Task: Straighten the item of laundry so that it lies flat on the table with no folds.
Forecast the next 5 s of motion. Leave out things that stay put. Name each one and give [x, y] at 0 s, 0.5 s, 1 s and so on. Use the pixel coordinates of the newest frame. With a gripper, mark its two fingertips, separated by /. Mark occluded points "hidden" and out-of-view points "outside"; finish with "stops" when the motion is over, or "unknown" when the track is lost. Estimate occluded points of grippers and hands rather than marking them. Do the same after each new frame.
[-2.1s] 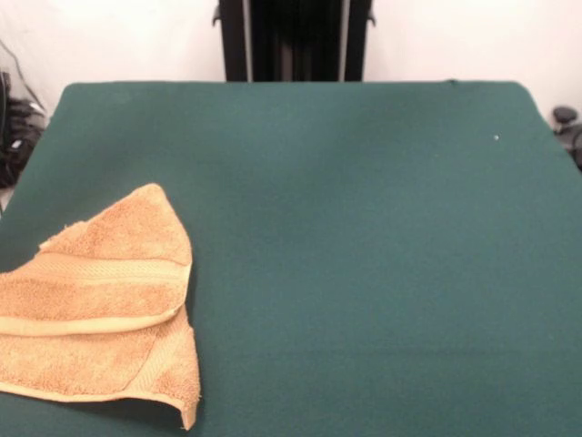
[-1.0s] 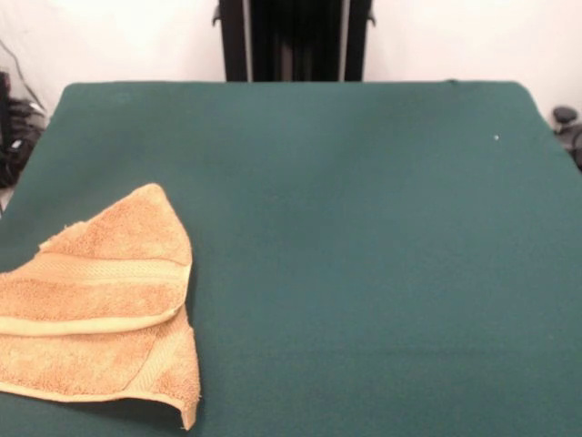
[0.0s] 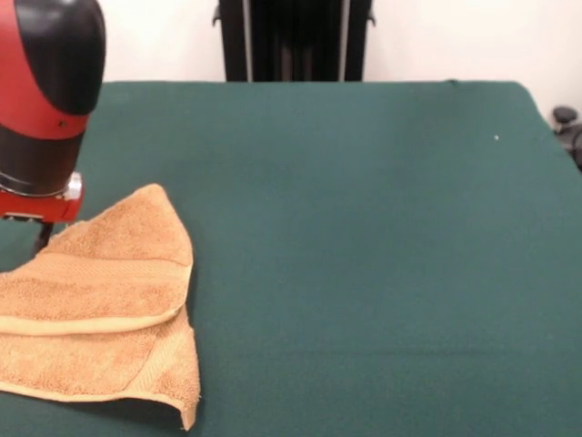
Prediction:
orange towel: [103, 307] [114, 307] [124, 305] stops
gripper: [38, 260]/outside [84, 255]/[46, 253] [119, 225]/[82, 223] [132, 199]/[94, 195] [153, 210]/[116, 208] [169, 231]/[134, 229] [170, 237]/[135, 236] [169, 238]/[134, 237] [167, 240]/[131, 239] [173, 205]/[137, 206] [172, 182]/[135, 183]

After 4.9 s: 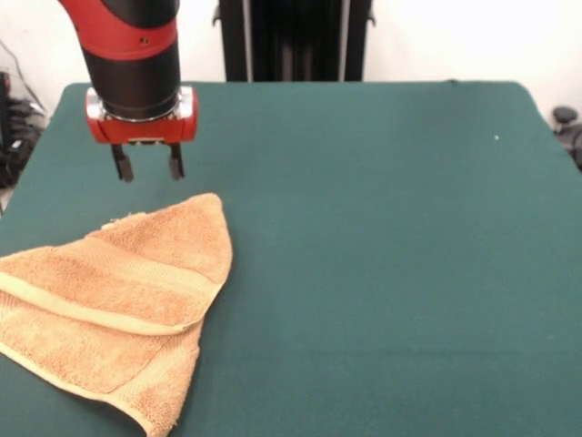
gripper: [174, 179]/[138, 180] [175, 221]/[135, 223] [198, 256]/[155, 261] [201, 327]/[158, 331] [216, 351]/[174, 355] [217, 345]/[176, 349] [222, 332]/[181, 335] [218, 330]/[177, 333] [187, 322]/[144, 324] [167, 313]/[122, 314] [163, 306]/[119, 307]

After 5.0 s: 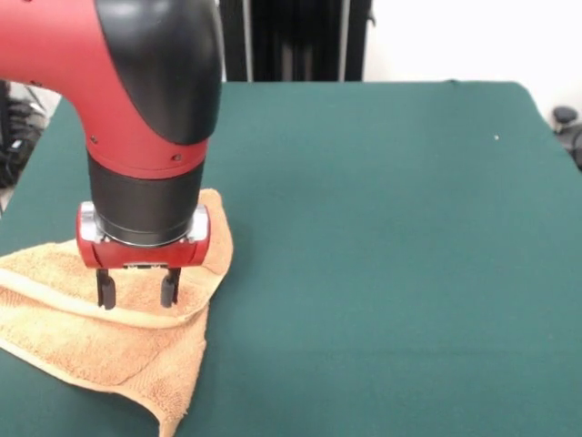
gripper: [163, 306]/[119, 307] [157, 291]/[117, 292] [159, 299]/[119, 300] [160, 300]/[120, 302] [164, 301]/[124, 304] [177, 305]/[137, 308] [189, 307]/[148, 312] [194, 309]/[153, 313] [197, 313]/[176, 315] [188, 314]/[188, 314] [190, 317]/[190, 317]

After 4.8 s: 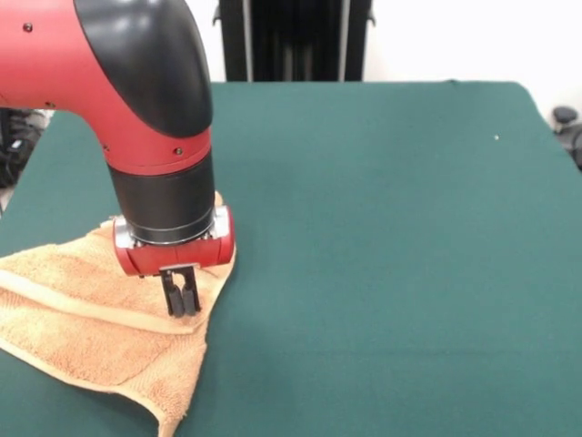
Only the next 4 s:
gripper: [189, 315]/[189, 315] [213, 316]/[178, 321] [217, 316]/[176, 322] [216, 317]/[175, 322] [198, 325]/[155, 331] [191, 326]/[147, 331] [199, 322]/[158, 328] stops

